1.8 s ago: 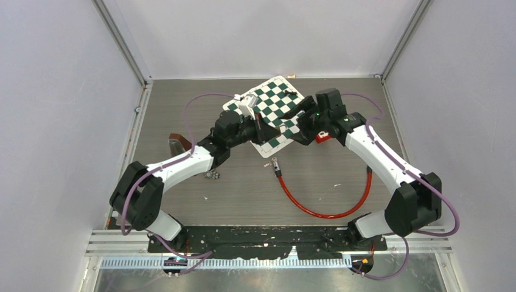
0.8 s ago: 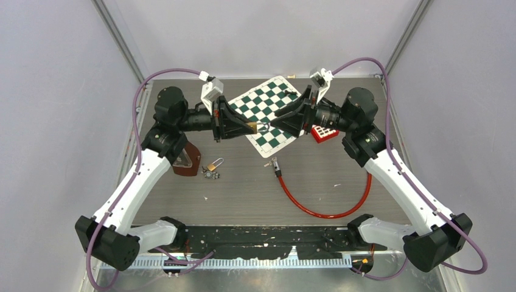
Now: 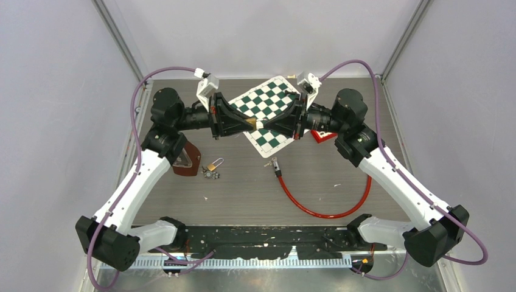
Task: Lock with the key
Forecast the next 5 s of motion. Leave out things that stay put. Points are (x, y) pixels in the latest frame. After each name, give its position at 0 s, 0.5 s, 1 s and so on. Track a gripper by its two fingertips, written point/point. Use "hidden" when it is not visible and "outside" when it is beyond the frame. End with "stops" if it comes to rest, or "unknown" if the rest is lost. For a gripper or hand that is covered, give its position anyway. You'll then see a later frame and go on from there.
brass padlock with key: (256, 124) (253, 123) (248, 120) (247, 119) (248, 123) (253, 129) (253, 115) (253, 103) (252, 97) (252, 96) (256, 92)
robot's left gripper: (254, 125)/(254, 126) (252, 124)/(253, 125) (249, 122)/(249, 123) (248, 121)/(248, 122) (250, 124)/(250, 125) (254, 131)/(254, 132) (253, 118)/(253, 119) (250, 100)/(250, 100) (250, 94)/(250, 94) (251, 95)/(251, 95) (250, 102)/(251, 102)
robot's right gripper: (264, 125)/(264, 124) (261, 125)/(261, 125) (254, 122)/(254, 122) (252, 121)/(252, 120) (253, 125)/(253, 125) (256, 133)/(256, 132) (261, 140)/(270, 120) (260, 99)/(268, 93) (257, 91)/(261, 91) (255, 90)/(256, 90) (262, 84)/(263, 84)

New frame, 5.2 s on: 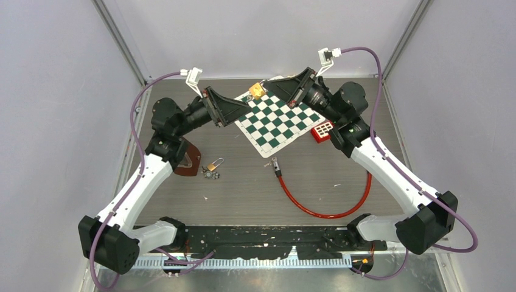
brass padlock with key: (258, 90) (257, 95) (256, 98) (259, 95) (268, 97) (263, 145) (255, 179) (251, 185) (250, 194) stops
robot's left gripper: (248, 105)/(251, 107) (247, 101)/(252, 106) (250, 103)/(251, 104) (249, 111)/(250, 111) (243, 127)/(243, 127) (247, 185)/(247, 185) (248, 188)/(250, 189) (236, 176)/(247, 182) (223, 160)/(239, 166) (212, 154)/(234, 157) (215, 150)/(237, 153)
robot's right gripper: (265, 84)/(265, 83) (263, 88)/(263, 88) (261, 90)/(261, 90) (265, 90)/(265, 90) (275, 89)/(275, 89) (261, 159)/(261, 159) (249, 177)/(249, 177) (247, 181)/(248, 179) (245, 180)/(254, 174) (266, 153)/(278, 147) (271, 167)/(282, 162)

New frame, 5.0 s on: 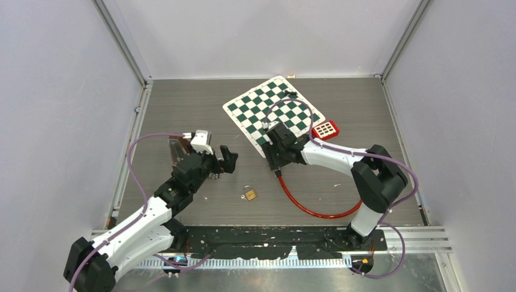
red cable lock: (322, 194) (316, 185) (304, 168) (291, 156) (276, 143) (275, 142) (273, 141) (269, 133) (263, 122) (257, 113) (253, 107)
robot's left gripper: (215, 150)/(237, 153) (214, 151)/(236, 154) (219, 144)/(240, 149) (238, 119)/(254, 128) (259, 112)/(265, 120) (269, 118)/(269, 123) (270, 118)/(270, 119) (262, 111)/(263, 112) (259, 99)/(260, 100) (259, 87)/(261, 88) (257, 78)/(258, 80)
robot's right gripper: (271, 166)/(282, 160) (272, 170)/(275, 168) (258, 144)/(262, 142) (253, 110)/(257, 108) (255, 105)/(258, 103) (257, 104)/(260, 101) (257, 103)/(263, 97) (294, 91)/(305, 94) (295, 135)/(304, 149) (288, 147)/(295, 163) (276, 146)/(281, 161)

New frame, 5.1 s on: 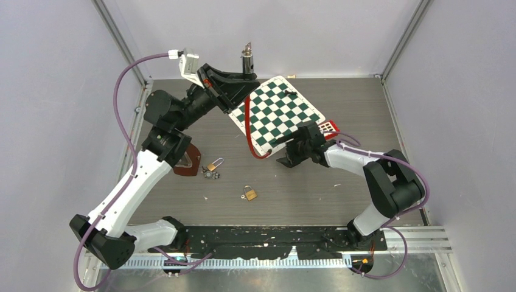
red cable lock: (252, 106) (251, 107) (244, 117) (244, 132) (245, 144) (245, 144) (246, 143) (248, 144) (249, 146) (250, 143) (252, 140)
robot's left gripper: (257, 78)/(258, 80) (255, 78)/(256, 80) (240, 87)/(242, 88) (233, 106)/(235, 108) (237, 115)/(239, 117) (235, 115)/(237, 117) (238, 118)/(240, 120) (240, 126)/(242, 128) (240, 124)/(244, 130) (238, 116)/(253, 138) (238, 103)/(259, 123)
robot's right gripper: (272, 144)/(277, 159) (257, 149)/(260, 160) (263, 149)/(264, 152) (267, 128)/(269, 127) (258, 133)/(260, 131) (259, 130)/(261, 128) (258, 129)/(260, 127) (260, 136)/(262, 133) (260, 133)/(261, 131) (260, 123)/(262, 120) (262, 124)/(264, 122)

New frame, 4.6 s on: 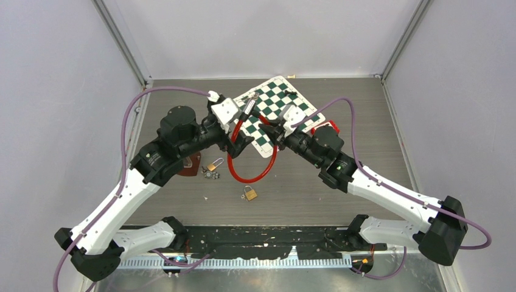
red cable lock: (251, 141) (252, 140) (253, 138) (252, 138) (252, 138) (253, 139) (250, 146) (248, 150) (247, 140) (245, 130) (241, 128)
robot's left gripper: (238, 113)/(255, 137) (240, 99)/(261, 117) (252, 107)/(264, 114) (260, 109)/(268, 112) (262, 111)/(268, 114) (263, 113)/(268, 116) (259, 126)/(263, 130) (256, 129)/(260, 132) (256, 104)/(260, 107) (249, 91)/(254, 95) (247, 87)/(252, 91)
robot's right gripper: (261, 123)/(263, 121) (262, 123)/(264, 120) (264, 119)/(266, 116) (262, 120)/(264, 118) (262, 119)/(265, 116) (263, 120)/(265, 118) (261, 129)/(271, 120) (271, 129)/(284, 121) (282, 136)/(296, 139) (269, 138)/(279, 150) (263, 152)/(271, 165)

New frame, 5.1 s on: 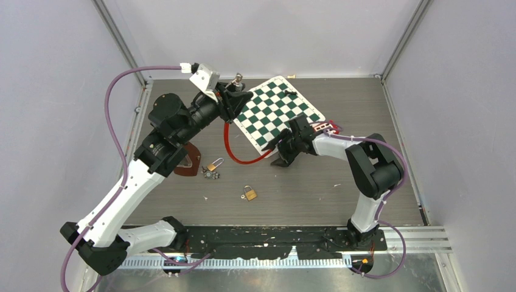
red cable lock: (241, 128) (240, 128) (246, 125) (243, 141) (244, 147) (241, 150) (238, 151) (236, 154) stops
robot's left gripper: (247, 87)/(252, 91) (246, 87)/(251, 91) (243, 84)/(248, 87) (255, 111)/(256, 116) (252, 126)/(252, 132) (251, 128)/(251, 134) (249, 129)/(250, 135) (247, 129)/(247, 135) stops
robot's right gripper: (263, 151)/(272, 163) (263, 155)/(264, 157) (277, 130)/(278, 131) (265, 131)/(267, 129) (268, 134)/(269, 132) (261, 137)/(262, 134) (255, 139)/(256, 137) (253, 141)/(254, 138) stops

